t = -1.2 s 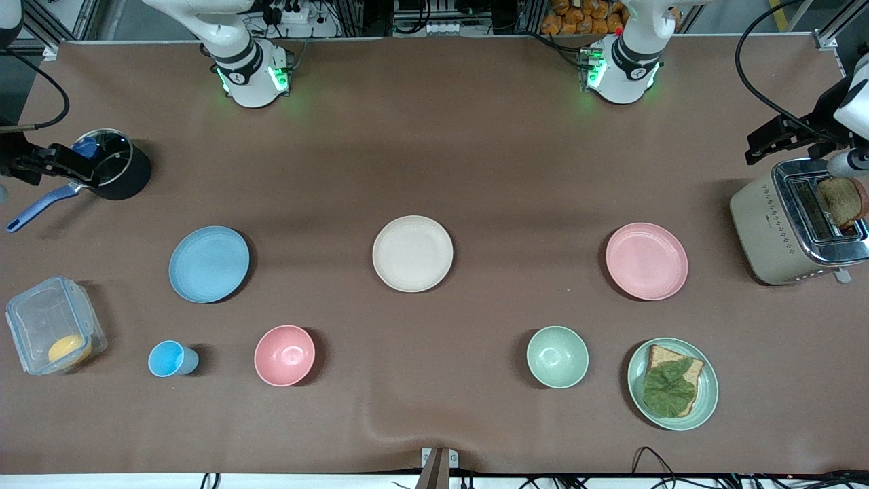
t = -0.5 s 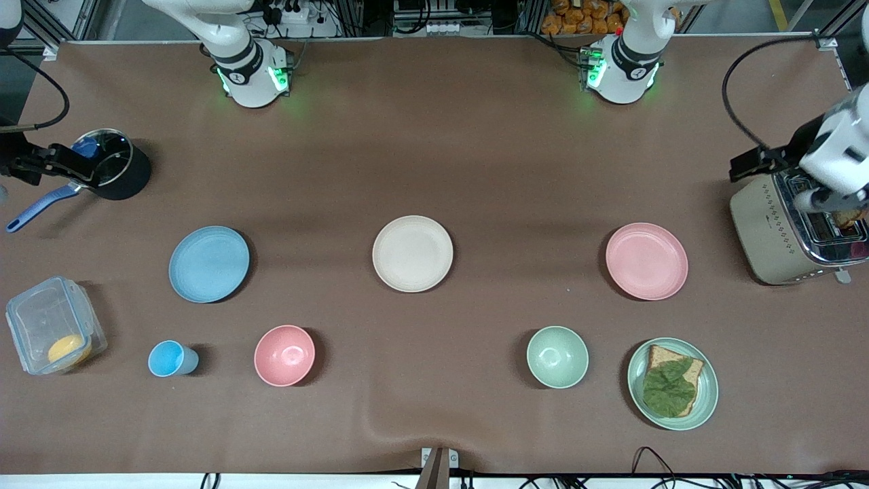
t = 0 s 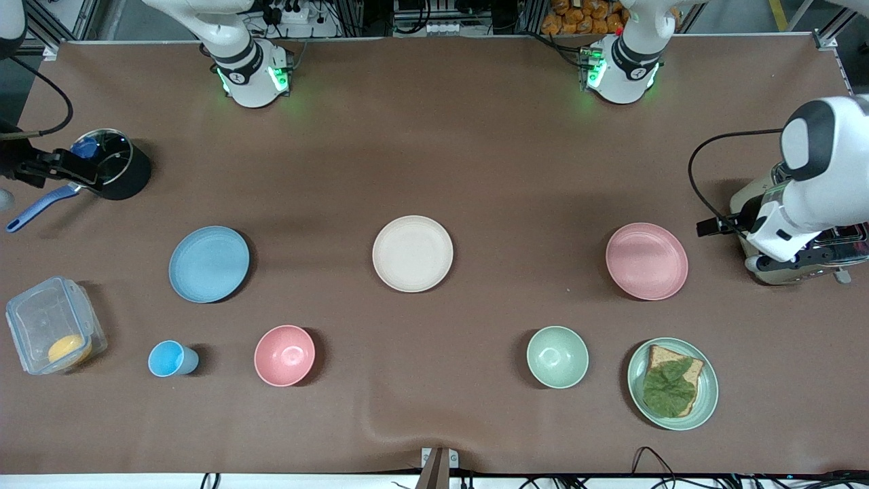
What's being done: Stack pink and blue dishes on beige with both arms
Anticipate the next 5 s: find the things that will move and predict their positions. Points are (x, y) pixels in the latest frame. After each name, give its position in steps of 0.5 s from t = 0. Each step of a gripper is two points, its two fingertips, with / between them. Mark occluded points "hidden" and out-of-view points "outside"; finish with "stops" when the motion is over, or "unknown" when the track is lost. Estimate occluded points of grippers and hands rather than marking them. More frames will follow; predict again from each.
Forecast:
pink plate: (646, 261) (646, 261) (646, 261) (642, 259) (636, 256) (601, 241) (515, 233) (431, 231) (416, 240) (413, 250) (413, 251)
blue plate: (209, 264) (209, 264) (209, 264) (209, 264) (209, 264) (208, 264) (205, 267) (202, 267) (224, 262) (254, 258) (305, 241)
robot's left gripper: (700, 233)/(742, 226) (676, 243)/(711, 236) (673, 249)/(698, 243) (674, 248)/(686, 245) (676, 249)/(679, 249) (645, 235)/(647, 235) (554, 221)/(556, 221) (464, 217)/(466, 217) (450, 233)/(452, 232) (447, 234)/(448, 233) (441, 242)/(457, 238)
robot's right gripper: (47, 184)/(100, 187) (77, 246)/(126, 249) (75, 273)/(118, 278) (128, 267)/(164, 272) (160, 263)/(192, 266) (173, 266)/(184, 267) (169, 268)/(171, 268) (157, 266)/(159, 265) (174, 262)/(175, 261) (212, 261)/(213, 261) (264, 247)/(266, 246)

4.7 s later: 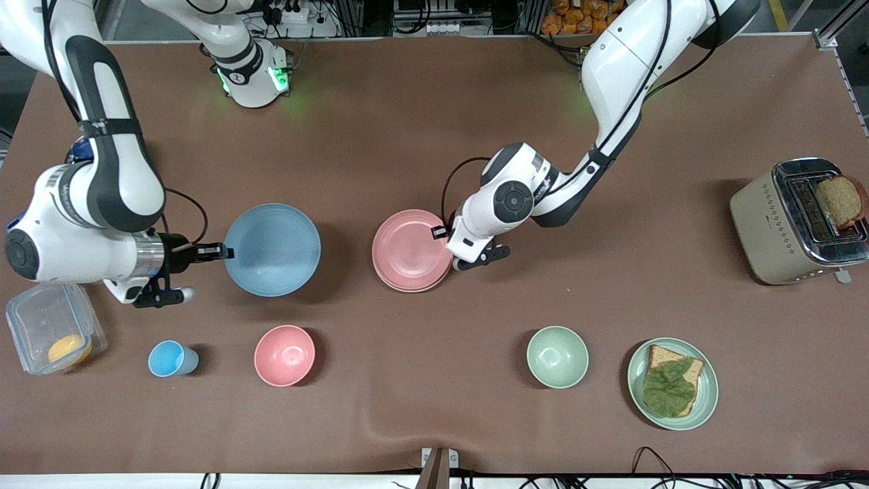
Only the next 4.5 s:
blue plate: (272, 250) (339, 234) (402, 225) (408, 239) (412, 242) (414, 245) stops
robot's left gripper: (444, 233)/(447, 232) (462, 261)/(490, 252) (597, 250)/(645, 241) (675, 210)/(728, 201) (713, 184)/(767, 174) (725, 177)/(780, 166) (726, 173)/(781, 162) (726, 170)/(781, 158) (726, 167)/(781, 156) (723, 163)/(778, 152)
robot's right gripper: (231, 253)/(232, 253) (299, 240)/(301, 240) (365, 225)/(367, 225) (370, 240)/(372, 240) (376, 241)/(377, 241) (377, 245)/(379, 245) (350, 257)/(371, 256) (248, 264)/(281, 257) (131, 236)/(176, 225) (75, 196)/(126, 185)

